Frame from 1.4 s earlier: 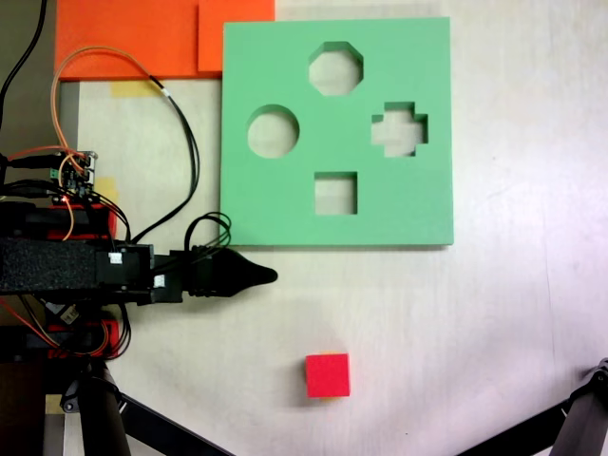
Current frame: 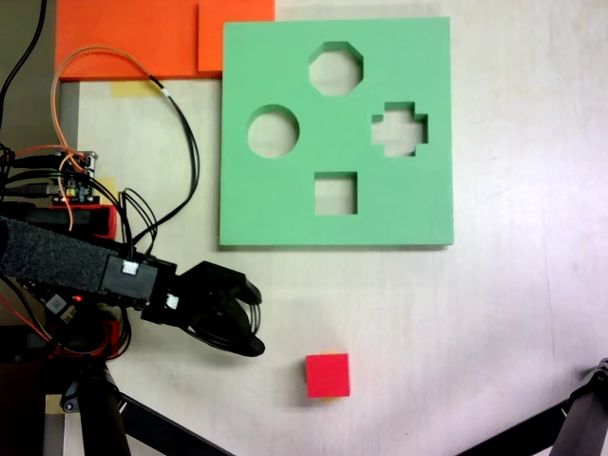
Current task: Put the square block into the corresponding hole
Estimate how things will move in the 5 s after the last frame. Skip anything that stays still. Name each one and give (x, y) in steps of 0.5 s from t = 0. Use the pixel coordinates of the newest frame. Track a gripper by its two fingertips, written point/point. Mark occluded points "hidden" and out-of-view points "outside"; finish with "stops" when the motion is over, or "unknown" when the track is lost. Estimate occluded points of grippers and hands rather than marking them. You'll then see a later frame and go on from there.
red square block: (328, 375) (328, 375) (328, 375) (327, 369) (327, 361) (326, 353) hidden (360, 199) (349, 185) (340, 185) (333, 189)
black robot gripper: (260, 298)/(263, 351) (285, 312)/(280, 385) (310, 325)/(298, 419) (319, 329)/(307, 411) (324, 331)/(315, 394) (329, 333)/(323, 376) (323, 318)/(319, 363) (362, 171)/(355, 227) (351, 160)/(349, 207) (342, 160)/(340, 206) (336, 163)/(331, 209)

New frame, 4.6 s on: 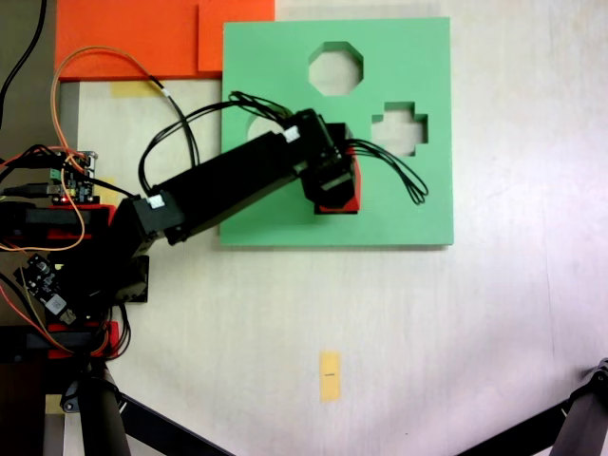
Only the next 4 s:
black robot gripper: (340, 160)/(338, 206) (334, 163)/(330, 210) (336, 166)/(333, 211) (339, 166)/(334, 239) (340, 158)/(347, 239) (297, 207)/(325, 271) (282, 269)/(309, 306) (274, 268)/(278, 268) (274, 270)/(276, 270)

